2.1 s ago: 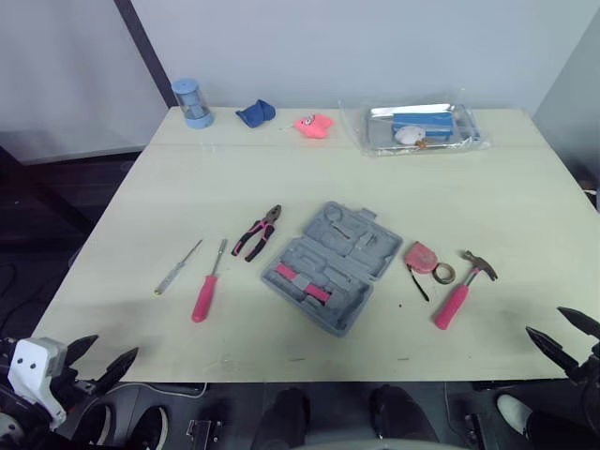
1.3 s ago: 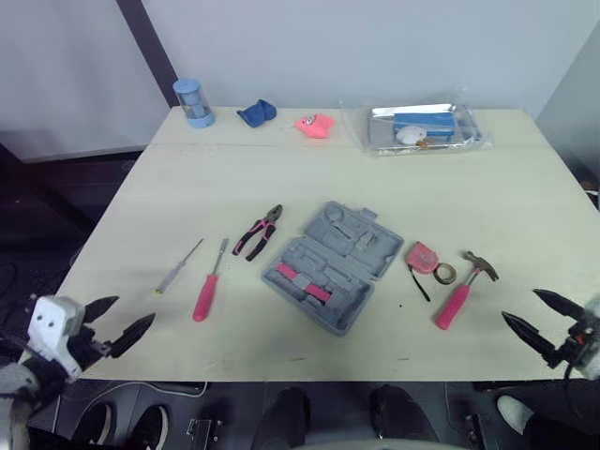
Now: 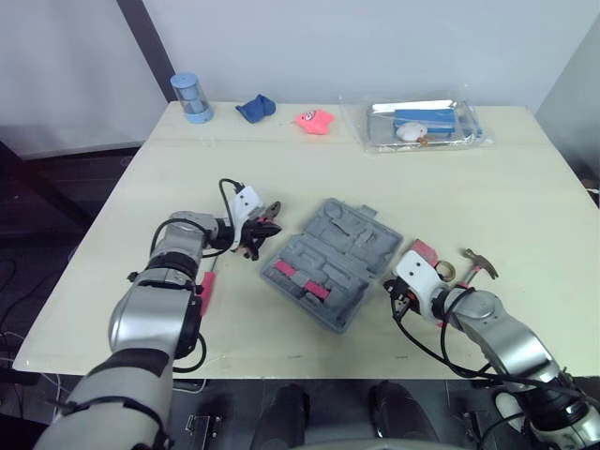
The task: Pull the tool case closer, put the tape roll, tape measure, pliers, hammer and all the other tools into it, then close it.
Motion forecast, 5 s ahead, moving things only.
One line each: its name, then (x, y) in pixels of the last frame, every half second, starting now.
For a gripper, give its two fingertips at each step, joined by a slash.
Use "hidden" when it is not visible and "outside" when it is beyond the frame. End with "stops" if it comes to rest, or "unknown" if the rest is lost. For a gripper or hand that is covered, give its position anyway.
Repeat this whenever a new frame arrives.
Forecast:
grey tool case: (332, 267) (332, 267) (332, 267) (333, 269) (330, 276) (327, 284) (326, 296) (334, 321) (333, 329) stops
left gripper: (281, 228)/(281, 231) (287, 230)/(286, 233) (295, 231)/(294, 233) (295, 240)/(294, 243) (291, 251)/(289, 254) (288, 263)/(286, 266) (286, 279)/(284, 283) (285, 313)/(283, 317) (285, 320)/(283, 323) (286, 322)/(284, 324) (241, 322)/(249, 329)
right gripper: (382, 285)/(385, 282) (376, 284)/(379, 281) (374, 281)/(377, 278) (375, 280)/(377, 278) (374, 283)/(376, 281) (374, 288)/(375, 285) (375, 295)/(376, 292) (382, 309)/(383, 307) (379, 319)/(380, 316) (379, 322)/(380, 319) (423, 328)/(433, 320)

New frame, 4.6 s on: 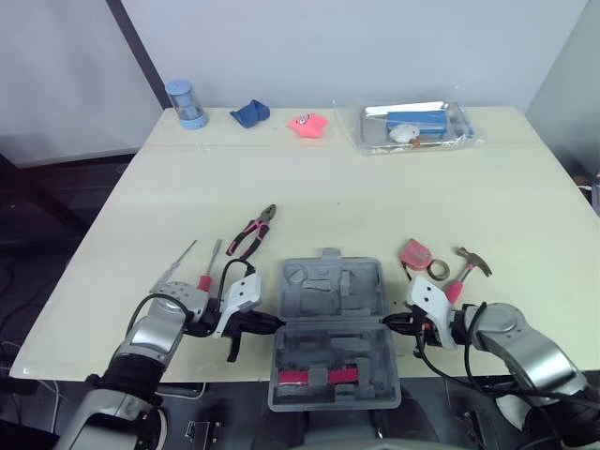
dark tape roll: (438, 269) (439, 270) (441, 272) (442, 273) (442, 273) (442, 273) (444, 273) (447, 274) (411, 268) (319, 266) (298, 272)
left gripper: (286, 322)/(284, 324) (230, 322)/(240, 330) (175, 323)/(197, 335) (119, 323)/(153, 340) (205, 278)/(223, 318) (260, 268)/(260, 319) (267, 268)/(266, 320) (270, 265)/(269, 318) (252, 262)/(261, 310) (210, 265)/(239, 300) (193, 264)/(226, 294)
right gripper: (380, 323)/(381, 320) (434, 330)/(446, 320) (488, 337)/(511, 321) (543, 344)/(576, 322) (471, 294)/(489, 259) (450, 301)/(460, 269) (445, 291)/(450, 268) (444, 284)/(446, 267) (409, 276)/(411, 260) (318, 273)/(320, 258) (297, 278)/(299, 264)

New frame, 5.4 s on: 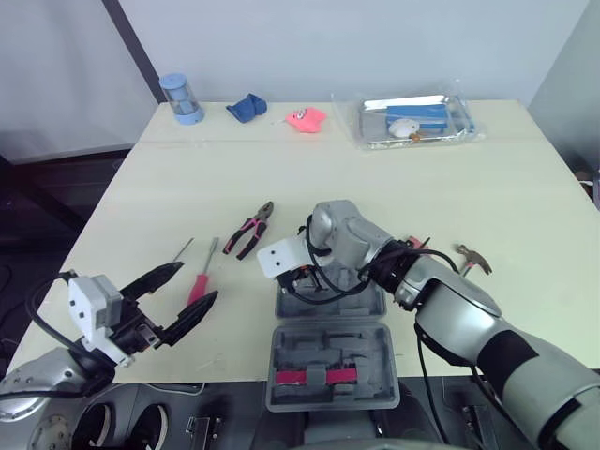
left gripper: (185, 262)/(218, 291) (187, 263)/(220, 292) (189, 260)/(221, 287) (191, 259)/(223, 287) (192, 257)/(224, 286) (193, 256)/(224, 285) (192, 256)/(222, 285) (176, 264)/(208, 290) (128, 290)/(165, 305) (101, 312)/(141, 321) (155, 273)/(187, 294)
right gripper: (292, 281)/(294, 267) (292, 281)/(294, 266) (292, 281)/(294, 265) (291, 281)/(293, 266) (290, 278)/(293, 262) (291, 278)/(295, 261) (291, 274)/(296, 260) (322, 259)/(329, 245) (450, 283)/(464, 272) (509, 327)/(542, 313) (465, 305)/(494, 285)

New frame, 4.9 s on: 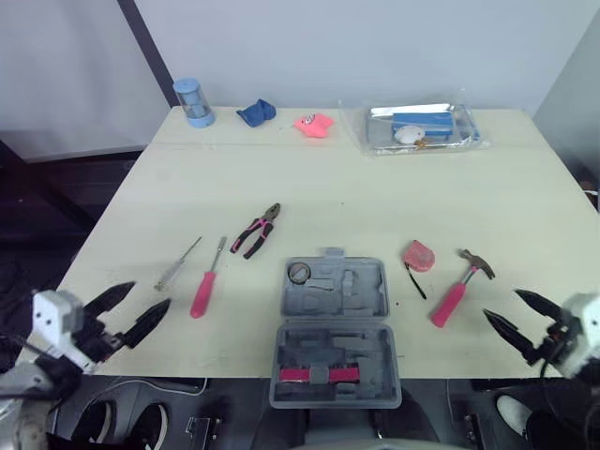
pink tape measure: (418, 255) (418, 255) (418, 255) (418, 254) (418, 254) (419, 257) (419, 258) (418, 264) (413, 301) (412, 324) (413, 324)
left gripper: (136, 282)/(171, 298) (213, 255)/(233, 293) (245, 253)/(256, 303) (247, 249)/(258, 298) (249, 244)/(261, 293) (254, 240)/(267, 288) (257, 239)/(269, 287) (258, 238)/(270, 287) (259, 243)/(269, 294) (261, 265)/(261, 321) (258, 271)/(252, 330)
right gripper: (483, 309)/(514, 290) (414, 295)/(441, 275) (389, 286)/(416, 272) (394, 284)/(412, 270) (407, 289)/(415, 275) (406, 288)/(421, 278) (412, 282)/(419, 278) (413, 286)/(417, 283) (413, 327)/(417, 323) (410, 352)/(413, 349) (407, 361)/(412, 350)

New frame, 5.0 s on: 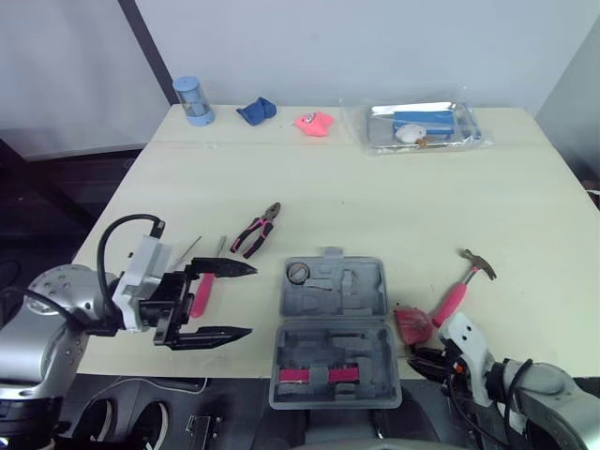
pink tape measure: (413, 324) (413, 324) (413, 324) (413, 324) (414, 324) (409, 316) (383, 281) (375, 274) (371, 274) (367, 274) (365, 273)
left gripper: (258, 271)/(252, 330) (251, 270)/(245, 329) (256, 270)/(249, 331) (259, 272)/(251, 333) (263, 272)/(255, 332) (262, 269)/(256, 329) (249, 260)/(251, 315) (243, 259)/(248, 313) (239, 261)/(245, 313) stops
right gripper: (407, 361)/(412, 350) (424, 354)/(432, 308) (424, 348)/(419, 301) (420, 347)/(412, 303) (414, 343)/(407, 302) (410, 333)/(405, 298) (386, 298)/(382, 264) (378, 290)/(374, 257) (374, 289)/(370, 258) (369, 289)/(366, 259) (366, 282)/(364, 258)

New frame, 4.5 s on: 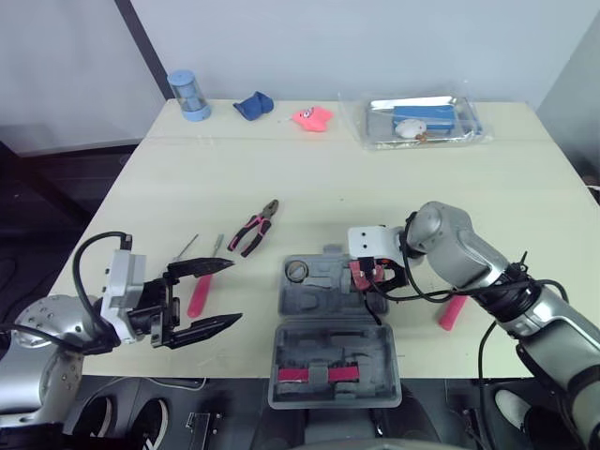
left gripper: (235, 262)/(243, 314) (237, 261)/(244, 312) (238, 259)/(245, 310) (239, 257)/(247, 308) (239, 258)/(247, 308) (236, 256)/(247, 306) (194, 245)/(217, 278) (167, 254)/(196, 279) (140, 263)/(175, 281) (161, 256)/(192, 271) (215, 239)/(234, 255)
right gripper: (369, 289)/(366, 259) (366, 282)/(364, 258) (362, 275)/(363, 258) (359, 268)/(361, 258) (357, 275)/(359, 263) (356, 278)/(358, 268) (383, 263)/(388, 254) (433, 275)/(451, 261) (483, 286)/(513, 269) (477, 285)/(509, 260) (436, 276)/(460, 241)

